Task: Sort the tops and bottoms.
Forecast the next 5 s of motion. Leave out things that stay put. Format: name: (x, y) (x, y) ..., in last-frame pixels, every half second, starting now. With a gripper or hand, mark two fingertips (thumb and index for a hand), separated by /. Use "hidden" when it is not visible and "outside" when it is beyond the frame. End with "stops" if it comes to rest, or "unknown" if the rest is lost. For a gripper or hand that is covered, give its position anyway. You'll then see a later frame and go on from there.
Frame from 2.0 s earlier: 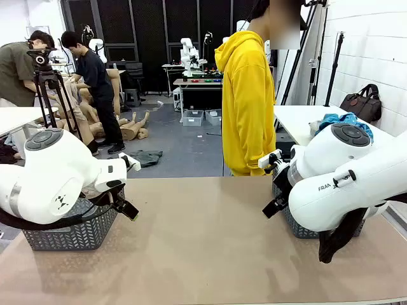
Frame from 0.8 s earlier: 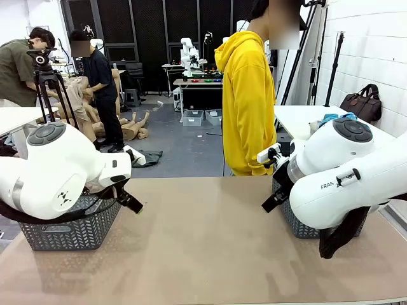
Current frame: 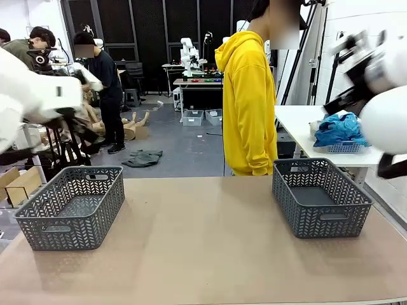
white plastic basket: (337, 138) (337, 138) (337, 138) (337, 138) (334, 137) (316, 131) (291, 132) (256, 145) (221, 159) (198, 167) (199, 169)
dark blue T-shirt: (340, 145) (340, 145) (340, 145) (340, 145) (336, 143) (317, 136) (292, 136) (260, 145) (228, 154) (207, 161) (204, 173)
white garment: (326, 130) (326, 130) (326, 130) (326, 130) (326, 130) hidden hidden hidden hidden (218, 150) (217, 178)
turquoise garment: (346, 129) (346, 129) (346, 129) (346, 129) (342, 127) (322, 119) (294, 120) (253, 135) (212, 150) (184, 170) (157, 219)
blue garment: (337, 134) (337, 134) (337, 134) (337, 134) (335, 133) (326, 128) (306, 130) (268, 145) (230, 160) (201, 168) (190, 192)
hand on the left: outside outside outside outside (339, 131)/(342, 139) (313, 126)/(316, 134) (280, 128)/(281, 135) (234, 137)/(234, 144) (189, 146)/(187, 153) (159, 156)/(156, 163) (156, 166)/(152, 173)
hand on the right: outside outside outside outside (306, 117)/(314, 115) (301, 111)/(311, 112) (290, 113)/(299, 116) (269, 127)/(277, 134) (248, 141)/(254, 152) (238, 150)/(238, 162) (254, 172)/(242, 176)
robot's left gripper: (96, 140)/(73, 122) (2, 159)/outside outside stops
robot's right gripper: (358, 93)/(329, 110) outside outside outside stops

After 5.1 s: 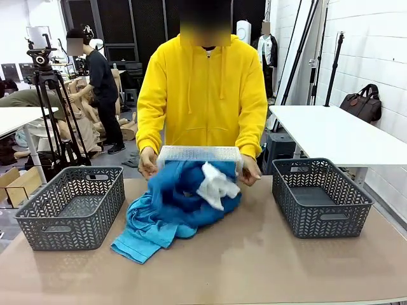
white plastic basket: (200, 169) (200, 187) (197, 141) (191, 130) (185, 144) (183, 146) (185, 147) (192, 145) (226, 137) (293, 134) (327, 137)
dark blue T-shirt: (203, 175) (203, 197) (203, 191) stops
white garment: (217, 185) (203, 215) (204, 212) stops
blue garment: (188, 198) (174, 215) stops
hand on the left: (155, 168)/(152, 175) (155, 193)/(151, 195) (153, 134)/(152, 148) (157, 107)/(152, 123) (156, 131)/(151, 138) (155, 132)/(149, 139) (156, 132)/(151, 139) (162, 131)/(157, 138) (201, 130)/(198, 137) (287, 128)/(291, 133) (326, 133)/(334, 136)
hand on the right: (258, 177)/(243, 180) (250, 194)/(247, 196) (243, 133)/(244, 149) (230, 107)/(230, 121) (220, 131)/(222, 137) (219, 132)/(221, 139) (220, 133)/(223, 139) (225, 132)/(229, 137) (244, 123)/(252, 126) (283, 117)/(294, 117) (305, 120)/(314, 118)

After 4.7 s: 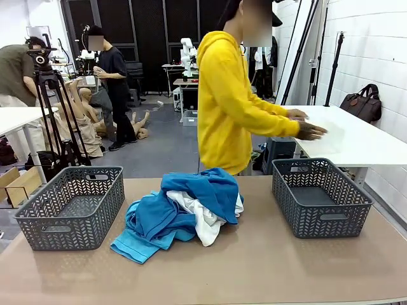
white plastic basket: (318, 137) (333, 138) (338, 138) stops
hand on the left: (320, 128)/(328, 132) (330, 137)/(339, 140) (264, 156)/(266, 162) (183, 173)/(180, 180) (165, 178)/(161, 184) (168, 179)/(165, 185) stops
hand on the right: (299, 119)/(308, 118) (308, 122)/(318, 118) (289, 141)/(298, 139) (251, 167)/(256, 170) (235, 177)/(239, 183) (236, 179)/(240, 185) stops
robot's left gripper: outside outside outside outside outside (4, 127)/outside (105, 136)/(95, 123) (157, 183)/(154, 169) (154, 177)/(150, 163) (157, 176)/(154, 162) (175, 178)/(175, 166)

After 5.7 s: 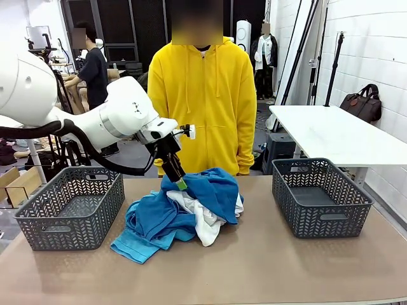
dark blue T-shirt: (203, 191) (203, 191) (203, 190) (204, 183) (205, 171) (203, 152) (196, 111) (208, 94) (211, 89) (219, 93) (222, 94)
hand on the left: (169, 180)/(165, 186) (169, 180)/(165, 186) (169, 180)/(165, 186) (169, 180)/(166, 186) (170, 180)/(166, 187) (170, 180)/(167, 187) (170, 180)/(166, 187) (170, 180)/(165, 186) (161, 171)/(156, 175) (123, 138)/(118, 140) (107, 120)/(98, 120)
robot's left gripper: (184, 188)/(183, 176) (184, 189)/(184, 180) (184, 187)/(184, 184) (186, 184)/(186, 184) (193, 158)/(193, 158) (199, 109)/(199, 108) (199, 26)/(199, 24) outside stops

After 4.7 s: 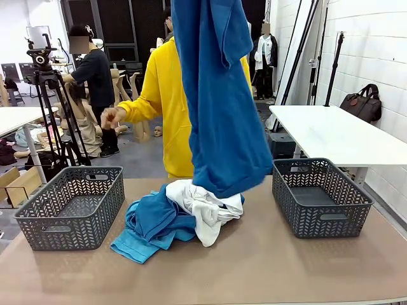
dark blue T-shirt: (222, 95) (212, 88) (211, 88) (203, 87) (178, 79) (202, 91) (101, 80) (17, 109) (31, 144) (31, 147) (34, 153)
hand on the left: (108, 125)/(103, 126) (105, 122)/(96, 123) (104, 126)/(93, 126) (103, 128)/(92, 127) (102, 128)/(91, 127) (109, 130)/(97, 130) (116, 128)/(105, 127) (119, 126)/(108, 126) stops

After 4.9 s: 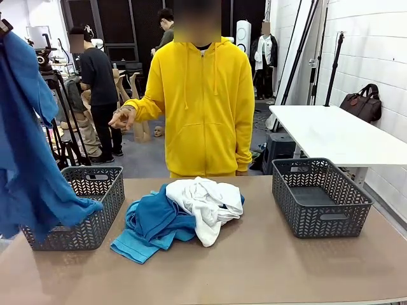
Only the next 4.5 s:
dark blue T-shirt: (32, 149) (43, 165) (55, 181) (55, 181) (62, 195) (64, 201) (65, 205) stops
robot's left gripper: outside (17, 72)/(16, 71) (57, 127)/(55, 126) (57, 125)/(56, 124) (77, 157)/(76, 157) (77, 192)/(76, 192) (77, 190)/(71, 188) (80, 186)/(65, 181) (78, 166)/(58, 159) (73, 153)/(52, 145)

